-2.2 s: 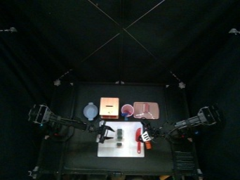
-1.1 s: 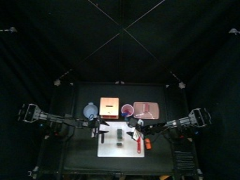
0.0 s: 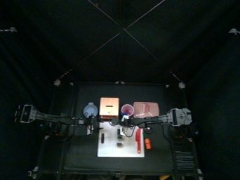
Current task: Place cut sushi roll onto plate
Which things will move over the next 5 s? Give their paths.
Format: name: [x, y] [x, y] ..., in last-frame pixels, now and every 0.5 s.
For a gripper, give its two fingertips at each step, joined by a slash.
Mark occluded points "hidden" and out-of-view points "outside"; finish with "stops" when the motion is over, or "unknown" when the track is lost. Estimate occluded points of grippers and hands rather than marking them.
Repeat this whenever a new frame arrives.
sushi roll piece: [120, 131] [120, 131] [120, 131] [120, 131] [123, 130] [127, 129] [132, 126] [135, 116] [138, 110] stops
robot's right gripper: [118, 131]/[119, 124] [118, 131]/[119, 124] [118, 132]/[119, 125] [118, 132]/[120, 125] [118, 132]/[119, 125] [119, 131]/[120, 126] [132, 129]/[133, 124] [135, 112]/[138, 109] [135, 112]/[139, 106] [135, 129]/[138, 122] [122, 135]/[125, 128]

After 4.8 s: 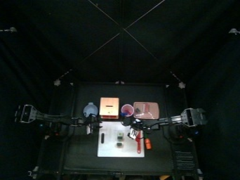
sushi roll piece: [120, 135] [120, 135] [120, 135] [120, 135] [120, 135] [128, 133] [133, 128] [136, 122] [140, 115] stops
robot's right gripper: [127, 135]/[130, 128] [119, 135]/[122, 127] [119, 136]/[121, 128] [118, 137]/[121, 129] [118, 137]/[120, 129] [124, 135]/[126, 129] [137, 119]/[140, 114] [136, 116]/[140, 111] [134, 130]/[136, 122] [121, 140]/[122, 132] [118, 141]/[119, 133]

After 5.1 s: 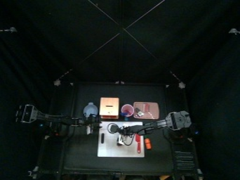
sushi roll piece: [120, 140] [120, 140] [124, 137] [125, 137] [125, 137] [125, 137] [130, 132] [141, 121] [150, 112] [151, 109] [151, 109]
robot's right gripper: [117, 141]/[119, 133] [118, 141]/[119, 133] [125, 137]/[126, 131] [131, 133]/[132, 127] [123, 139]/[123, 132] [123, 140]/[122, 132] [122, 141]/[122, 134] [130, 130]/[131, 125] [149, 112]/[153, 109] [148, 110]/[154, 106] [135, 132]/[138, 126]

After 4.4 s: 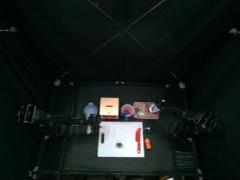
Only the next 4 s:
sushi roll piece: [119, 145] [119, 145] [119, 145] [120, 145] [122, 144] [123, 143] [134, 132] [145, 120] [151, 114]
robot's right gripper: [149, 109]/[155, 106] [138, 127]/[142, 120] [123, 143]/[124, 135] [118, 148]/[119, 140] [118, 147]/[120, 140] [122, 143]/[123, 137] [142, 123]/[145, 119] [150, 116]/[154, 113] [146, 116]/[151, 111]

